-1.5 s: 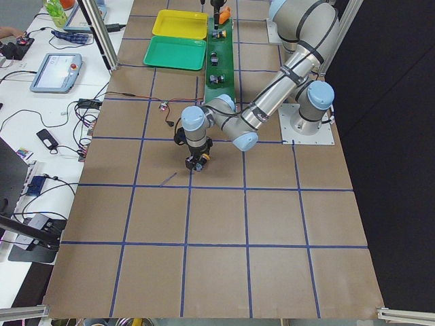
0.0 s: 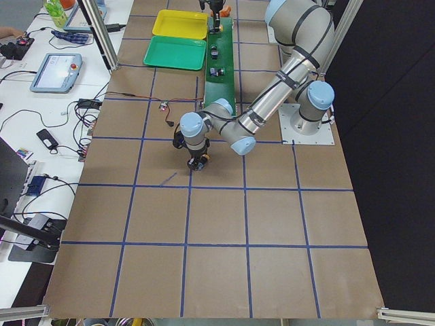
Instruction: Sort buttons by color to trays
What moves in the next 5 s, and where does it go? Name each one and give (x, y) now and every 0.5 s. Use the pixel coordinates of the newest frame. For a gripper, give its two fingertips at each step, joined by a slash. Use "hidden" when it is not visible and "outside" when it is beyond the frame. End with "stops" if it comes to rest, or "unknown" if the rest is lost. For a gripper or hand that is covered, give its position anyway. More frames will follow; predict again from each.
yellow push button: (201, 162) (201, 137) (208, 107) (213, 91) (214, 92) (214, 90) (214, 88) (214, 86) (214, 84) (214, 82) (214, 80)
yellow push button: (216, 29) (194, 26) (190, 30) stops
green push button: (213, 52) (213, 50) hidden hidden (214, 44) (214, 43) (214, 41) (214, 39) (214, 38) stops
green push button: (217, 72) (217, 69) (217, 67) (217, 65) (217, 63) (217, 61) (217, 59) (217, 57) (217, 55) stops
robot's left gripper: (197, 167)/(205, 154) (200, 146)/(203, 133) (206, 106)/(204, 94) (214, 95)/(213, 84) (209, 89)/(208, 76) (200, 65)/(201, 51) (198, 58)/(198, 44) (197, 58)/(197, 43) (197, 56)/(197, 42) stops
robot's right gripper: (215, 31)/(214, 27) (197, 28)/(197, 24) (192, 30)/(192, 26) (199, 27)/(198, 19) (213, 25)/(210, 17) (216, 28)/(210, 19) (216, 28)/(210, 20) (218, 28)/(209, 20) (219, 26)/(206, 21) (220, 27)/(206, 24) (221, 29)/(207, 27)

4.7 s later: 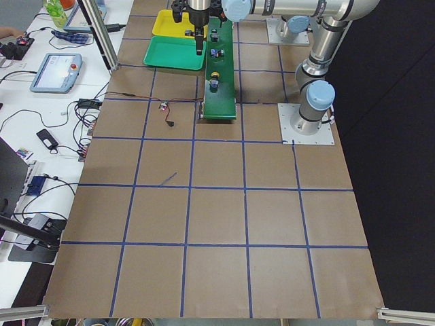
yellow push button: (214, 81) (214, 79) (214, 77) (214, 75) (214, 72) (215, 70) (215, 68) (215, 66) (215, 63) (215, 61) (215, 59)
green push button: (214, 35) (213, 34) (212, 32) (209, 31) (200, 31) (190, 32) (186, 37) (186, 43) (186, 47) stops
green push button: (217, 53) (217, 51) (217, 50) (217, 48) (217, 46) (217, 45) (217, 43) (217, 41) (217, 39) (217, 37) (217, 35)
robot's right gripper: (221, 27)/(206, 25) (221, 30)/(207, 28) (219, 31)/(208, 30) (213, 30)/(208, 29) (201, 25)/(196, 24) (190, 31)/(184, 30) (194, 31)/(180, 29) (198, 21)/(185, 16) (211, 22)/(204, 14) (220, 31)/(218, 24) (221, 34)/(220, 27)

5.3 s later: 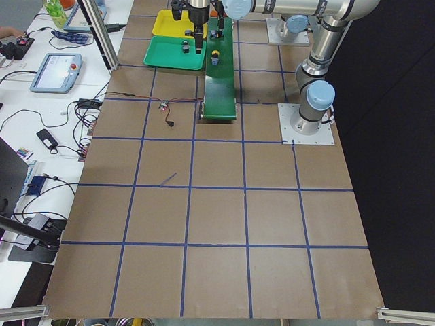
yellow push button: (215, 58) (215, 56) (215, 54) (215, 52) (215, 50) (215, 48) (215, 46) (215, 45) (215, 43) stops
green push button: (217, 34) (217, 32) (215, 32) (205, 36) (186, 46) (167, 55) (162, 58) stops
robot's right gripper: (221, 34)/(220, 27) (220, 35)/(219, 29) (217, 34)/(216, 31) (195, 35)/(194, 33) (184, 44)/(182, 39) (193, 38)/(191, 31) (213, 32)/(206, 23) (221, 30)/(210, 23) (224, 28)/(210, 25) stops

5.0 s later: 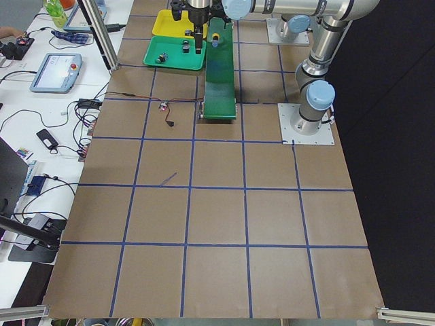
yellow push button: (215, 40) (215, 38) (215, 37) (215, 35) hidden hidden hidden hidden (181, 26) stops
robot's right gripper: (225, 30)/(211, 28) (225, 31)/(211, 29) (225, 32)/(211, 30) (224, 32)/(211, 30) (222, 31)/(212, 30) (214, 29)/(209, 28) (195, 23)/(191, 22) (191, 23)/(184, 21) (195, 19)/(182, 15) (207, 11)/(195, 5) (220, 2)/outside

